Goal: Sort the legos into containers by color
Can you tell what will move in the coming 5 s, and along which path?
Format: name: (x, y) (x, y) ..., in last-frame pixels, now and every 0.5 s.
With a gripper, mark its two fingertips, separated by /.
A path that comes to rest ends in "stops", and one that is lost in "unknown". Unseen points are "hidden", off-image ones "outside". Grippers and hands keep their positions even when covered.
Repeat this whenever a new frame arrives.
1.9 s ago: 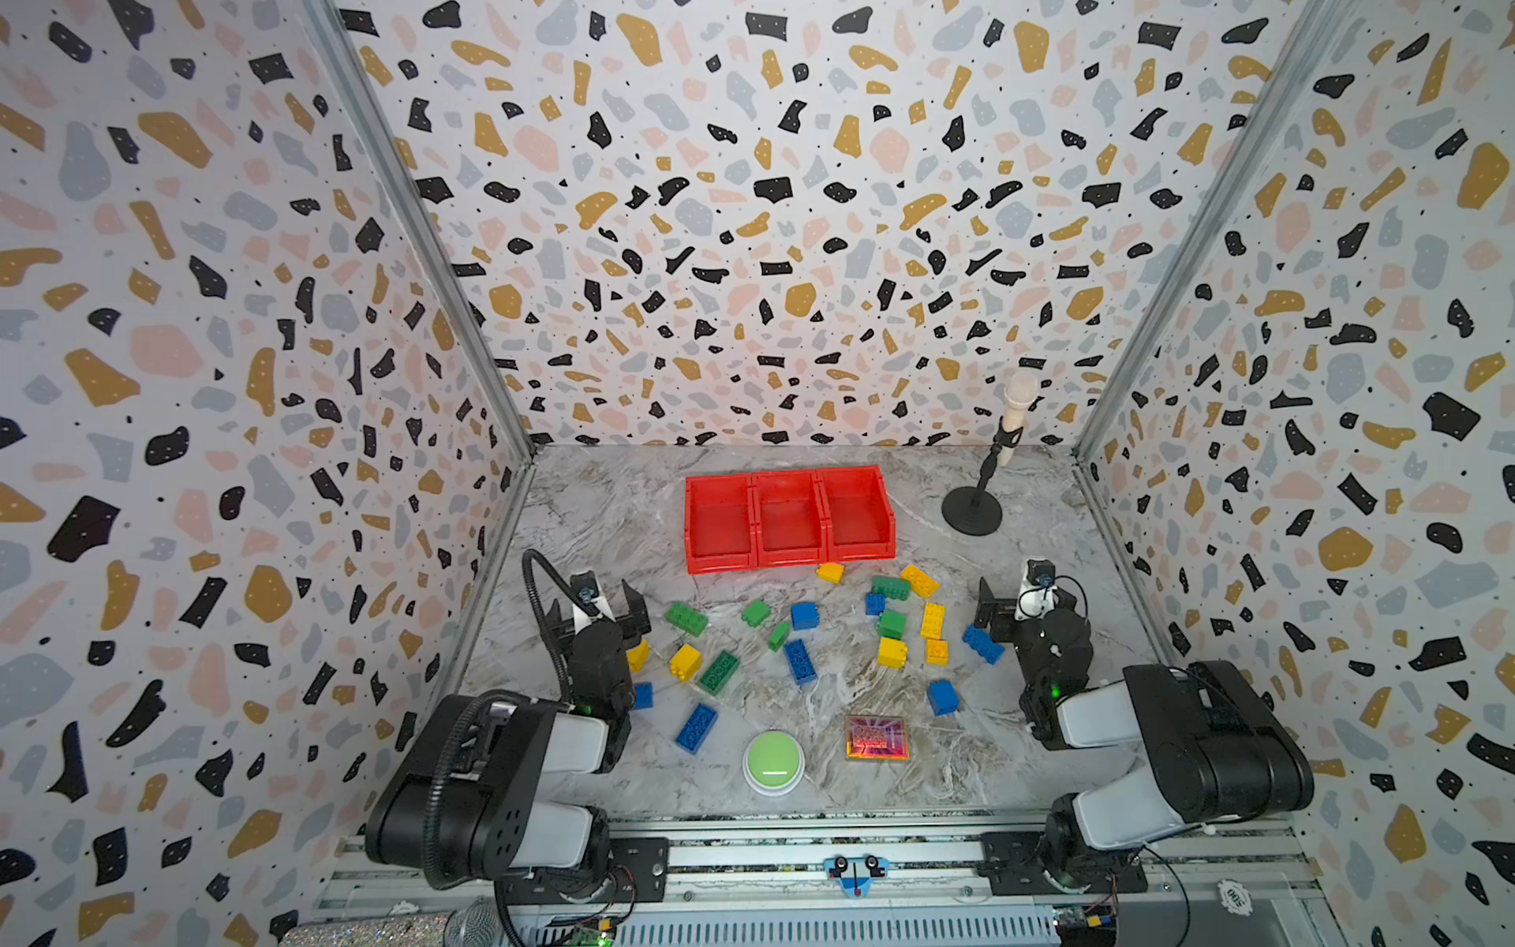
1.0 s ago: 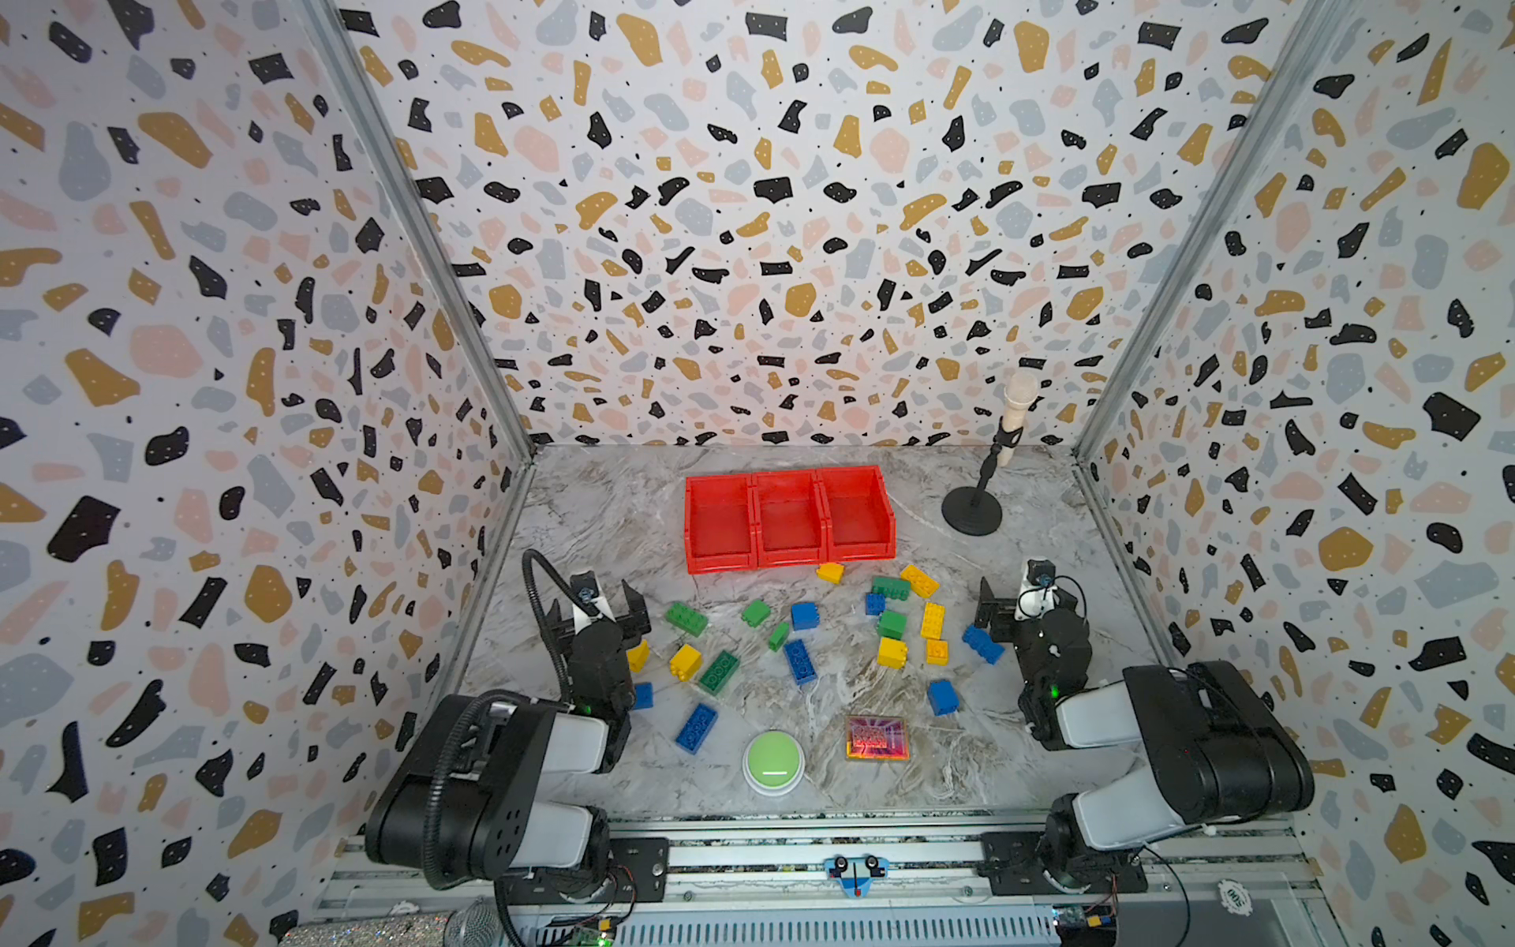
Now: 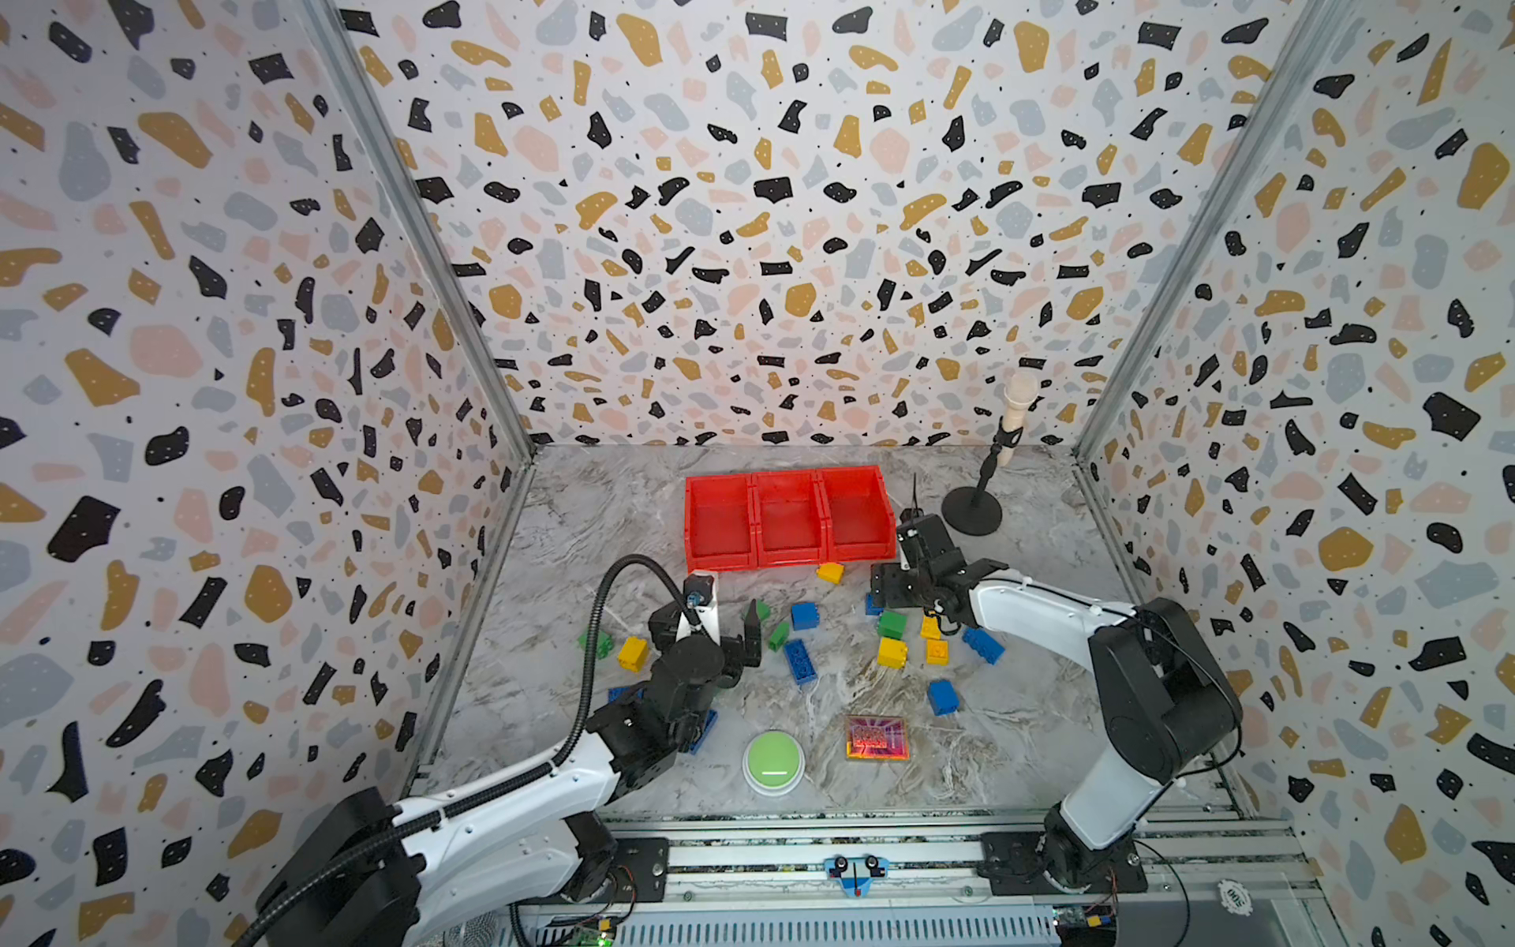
right gripper: (874, 594)/(904, 594) (866, 589)/(900, 591) (869, 587)/(900, 591) (871, 589)/(898, 593) (870, 590)/(896, 594) (865, 574)/(890, 579) (856, 543)/(880, 548) (856, 537)/(883, 540) (865, 566)/(895, 566) (873, 601)/(899, 601) (875, 611)/(898, 612)

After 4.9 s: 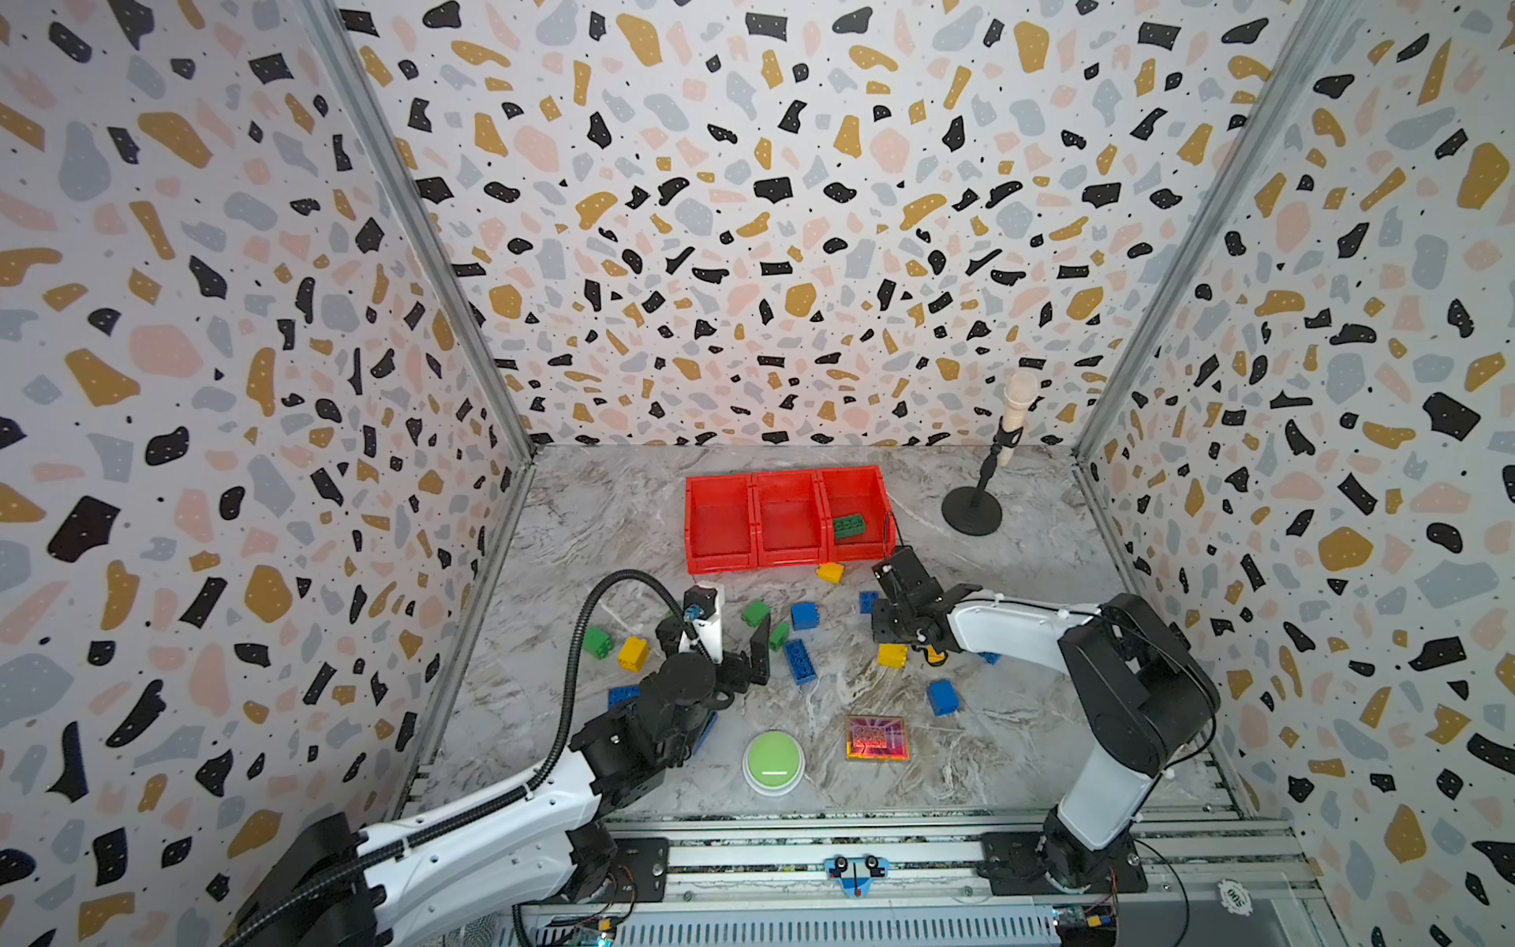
left gripper: (675, 618)/(765, 618) (679, 614)/(769, 614) (668, 612)/(756, 608) (634, 634)/(724, 617) (620, 648)/(711, 625) (633, 637)/(724, 620) (647, 626)/(738, 614) (660, 615)/(752, 607) (618, 651)/(713, 627) (609, 664)/(704, 638) (607, 669)/(699, 643)
right gripper: (878, 630)/(902, 630) (860, 537)/(882, 539) (838, 512)/(862, 517) (827, 527)/(855, 532) (843, 511)/(869, 513) (840, 506)/(865, 512) (830, 510)/(854, 523) (821, 515)/(843, 533) (757, 590)/(781, 611) (742, 609)/(766, 626) (743, 613)/(763, 627)

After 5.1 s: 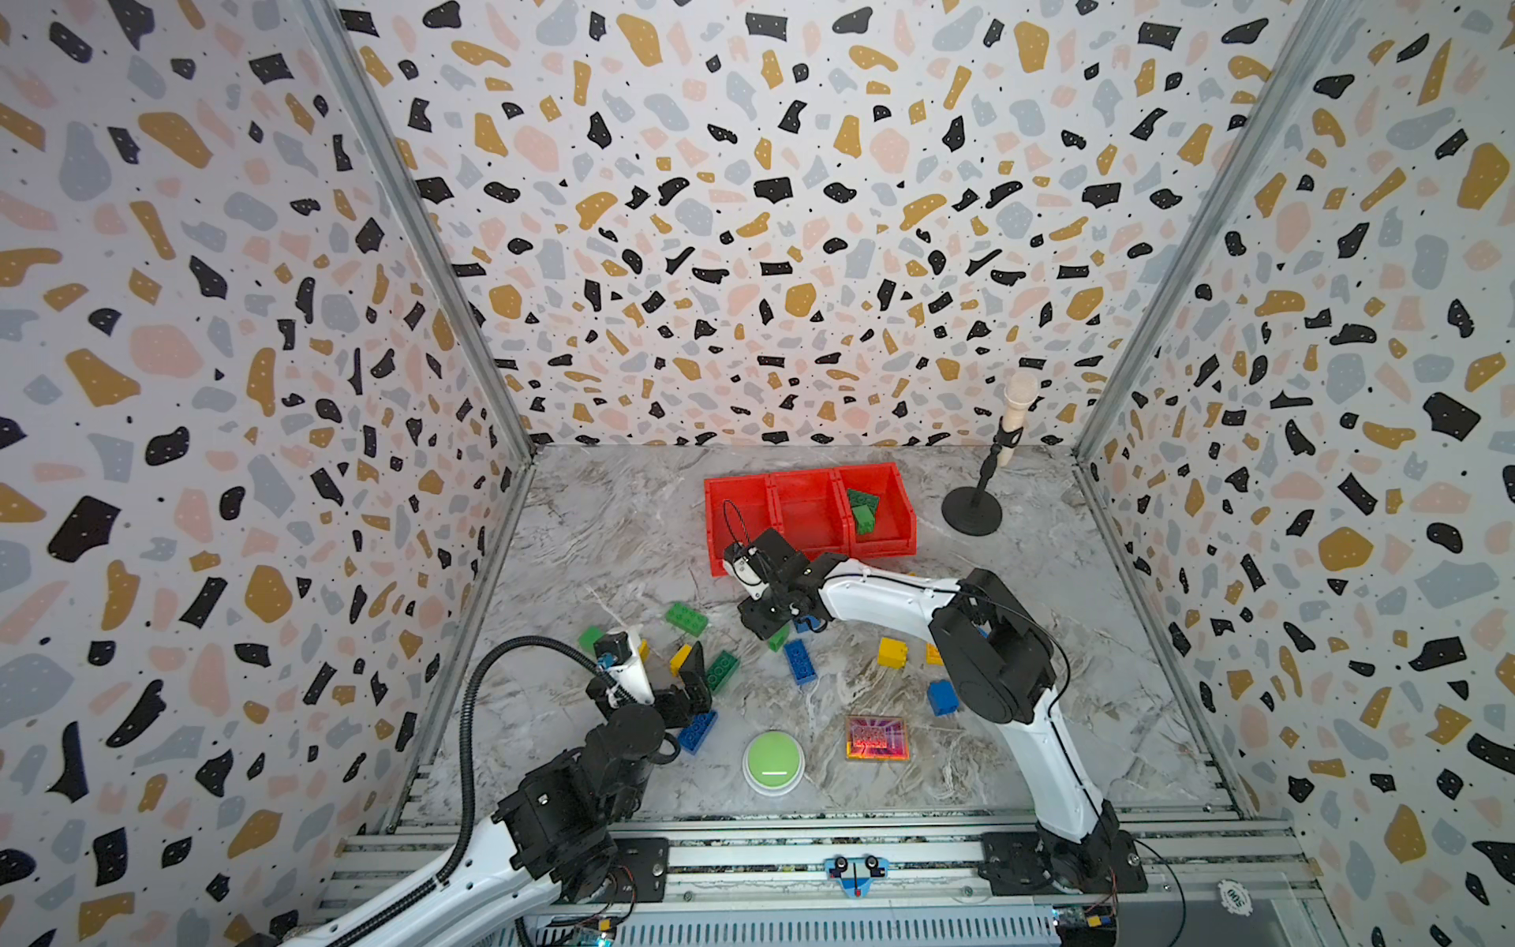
left gripper: (606, 670)/(698, 644) (676, 619)/(766, 613) (718, 589)/(806, 594) (679, 617)/(773, 616) (633, 654)/(730, 636) (621, 665)/(720, 645) (619, 666)/(717, 646) (618, 668)/(715, 647) (649, 641)/(742, 632) (660, 616)/(744, 603) (669, 607)/(735, 591)
right gripper: (743, 613)/(762, 627) (818, 535)/(836, 549) (853, 497)/(870, 515) (829, 522)/(847, 545) (786, 604)/(805, 628) (768, 635)/(787, 657) (766, 636)/(784, 655) (765, 634)/(781, 651) (806, 580)/(821, 594) (837, 530)/(851, 545) (841, 504)/(857, 524)

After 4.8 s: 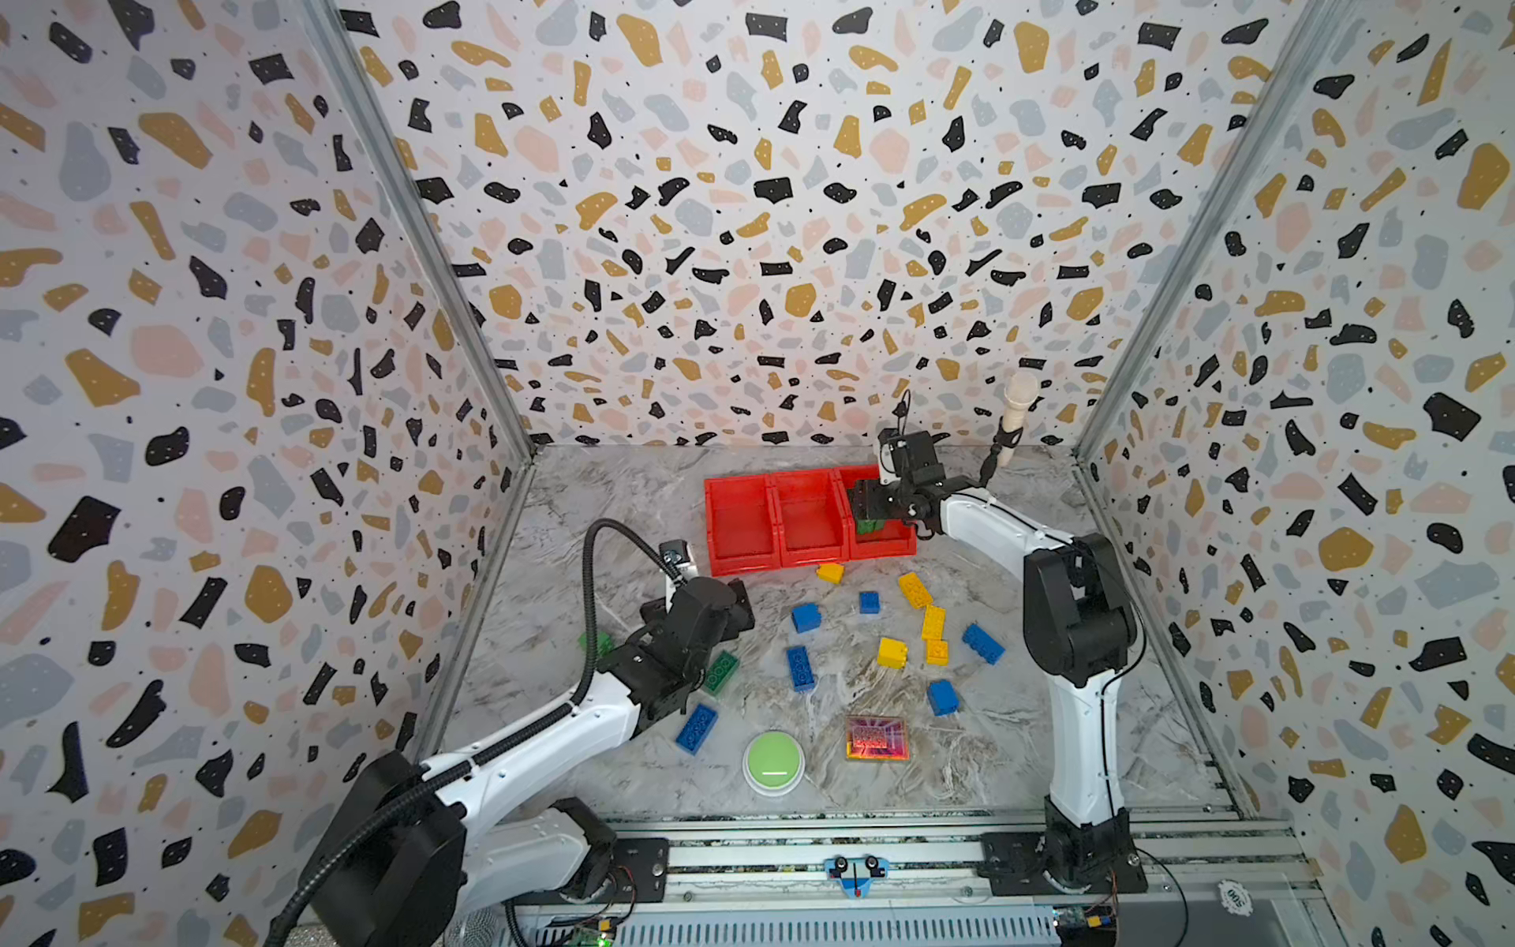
left gripper: (663, 601)/(741, 582) (683, 617)/(723, 609) (686, 622)/(718, 620) (689, 623)/(711, 618) (745, 545)/(769, 538) (814, 502)/(834, 505) (864, 475)/(884, 483) (843, 479)/(871, 480) (708, 564)/(746, 568) (619, 627)/(661, 624) (599, 639)/(638, 634)
right gripper: (855, 500)/(869, 516) (815, 513)/(833, 541) (823, 549)/(842, 577) (830, 560)/(849, 591) (852, 567)/(877, 606) (884, 572)/(907, 616) (910, 573)/(931, 621) (910, 571)/(930, 617) (863, 585)/(889, 624) (827, 589)/(855, 627) (829, 587)/(855, 625)

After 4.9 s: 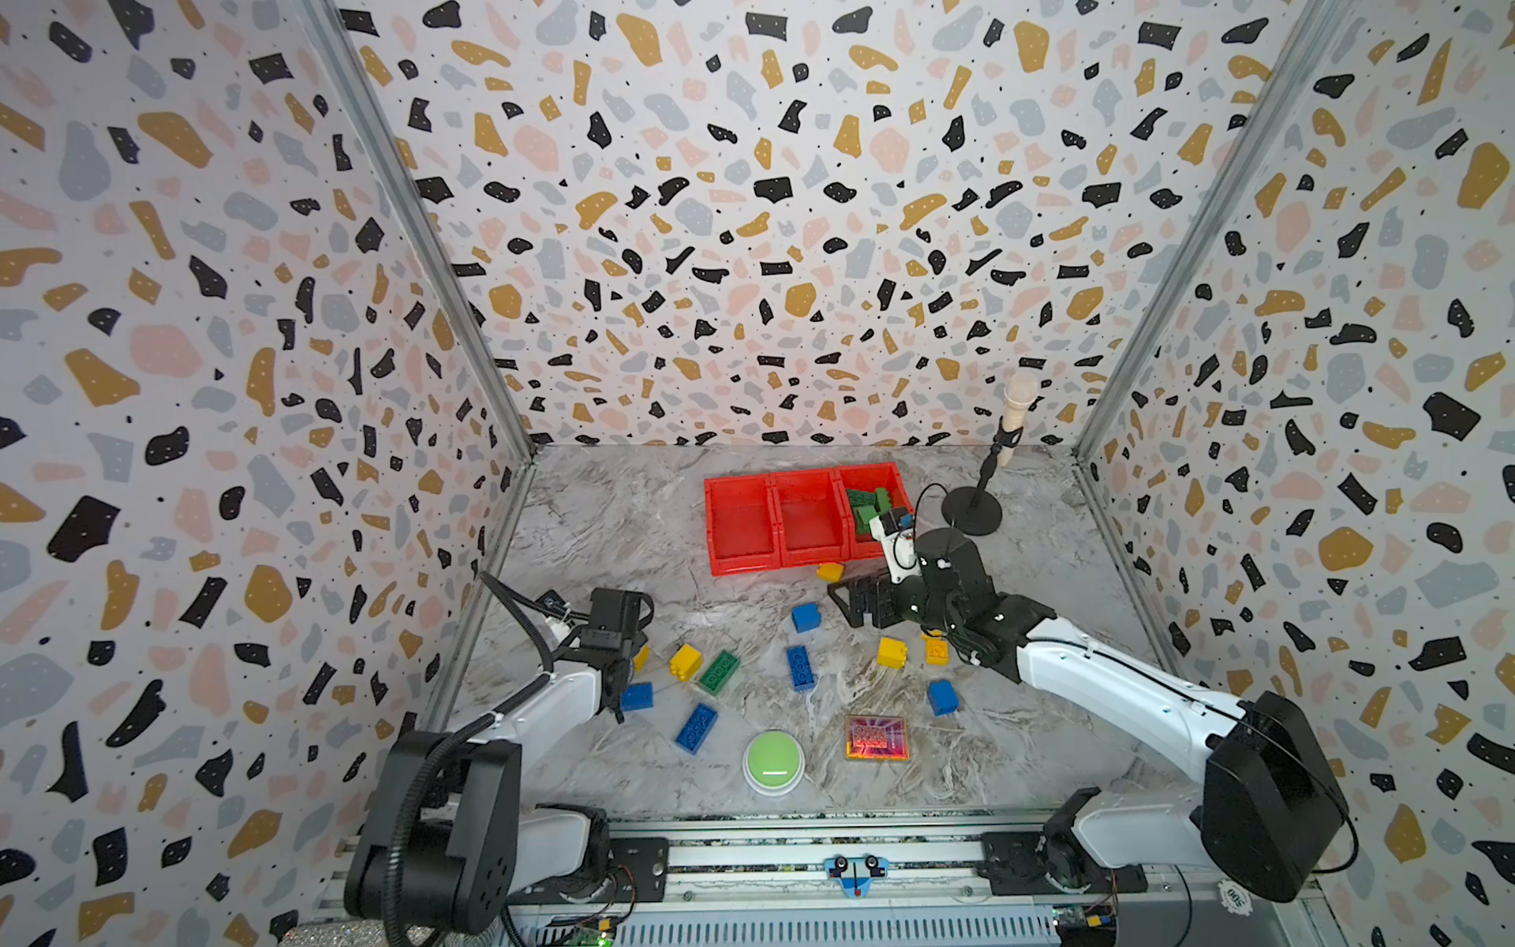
left gripper: (599, 639)/(639, 634) (597, 637)/(627, 634) (610, 615)/(634, 615) (711, 505)/(735, 500) (842, 462)/(863, 463) (848, 487)/(871, 492) (805, 505)/(836, 516) (734, 613)/(767, 619) (714, 656)/(749, 659) (713, 668)/(750, 668) (713, 673)/(744, 678)
right gripper: (829, 587)/(855, 625) (833, 585)/(859, 623) (839, 587)/(863, 625) (857, 579)/(883, 621) (883, 573)/(906, 621) (898, 577)/(922, 624) (890, 586)/(914, 632) (860, 605)/(886, 646) (852, 597)/(877, 640) stops

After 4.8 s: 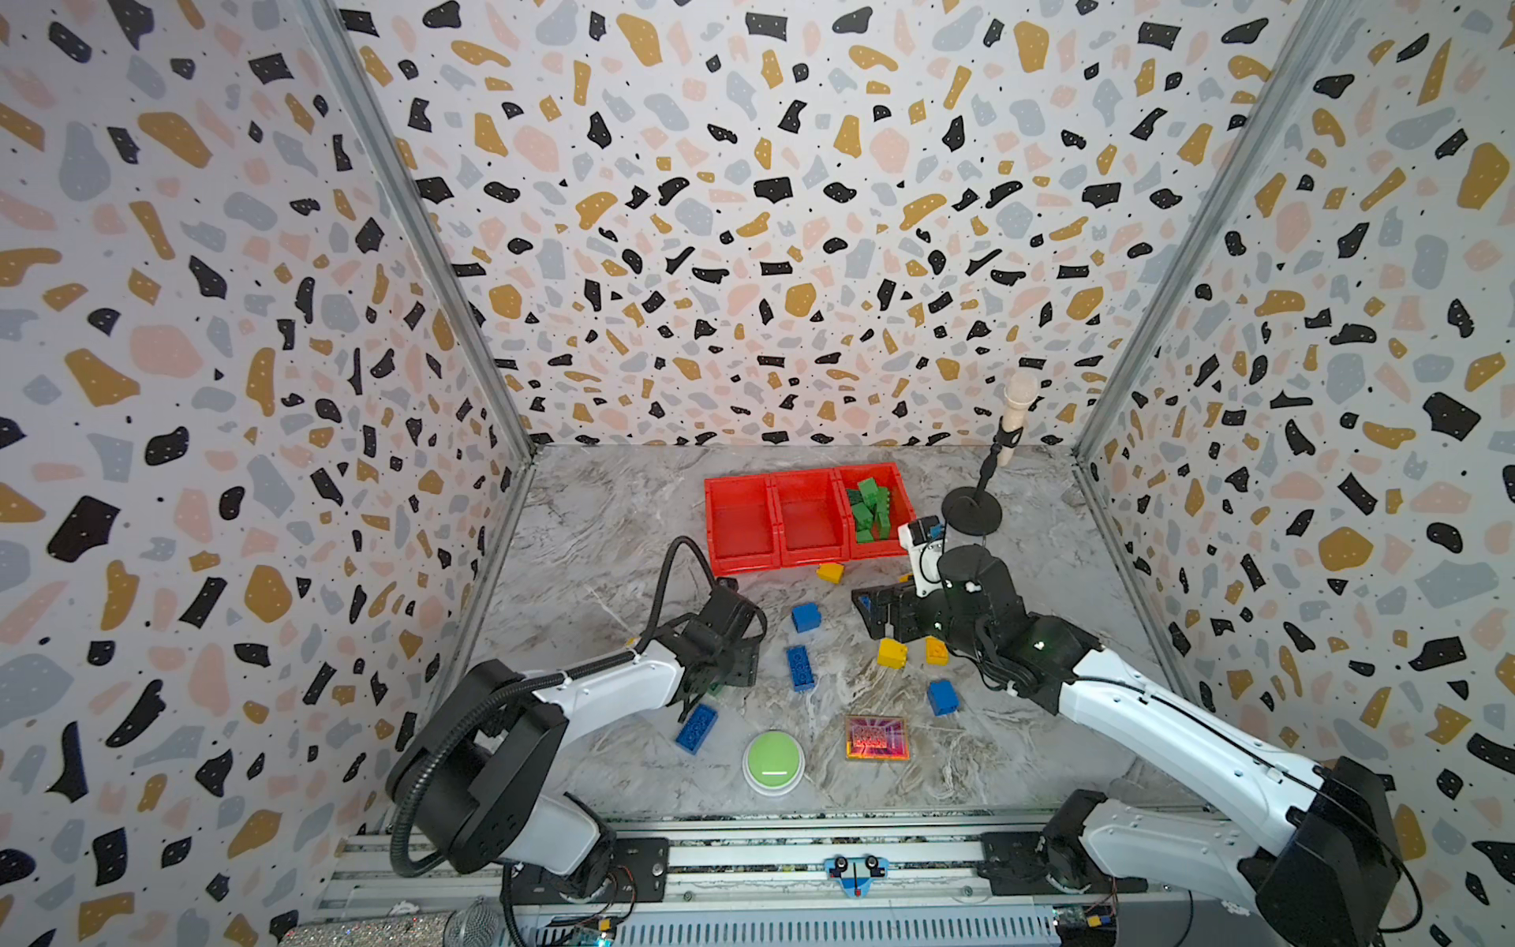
left gripper: (713, 672)/(748, 675) (713, 675)/(739, 682) (756, 605)/(779, 611) (827, 519)/(848, 524) (867, 476)/(893, 481) (842, 486)/(872, 495) (730, 574)/(764, 582) (649, 638)/(686, 639) (627, 656)/(660, 656) (627, 656)/(656, 656) (648, 633)/(674, 634)
right gripper: (852, 594)/(876, 637) (852, 597)/(876, 639) (871, 598)/(894, 643) (892, 592)/(916, 638) (908, 584)/(928, 632) (904, 584)/(924, 630) (859, 596)/(883, 636) (836, 600)/(862, 639) stops

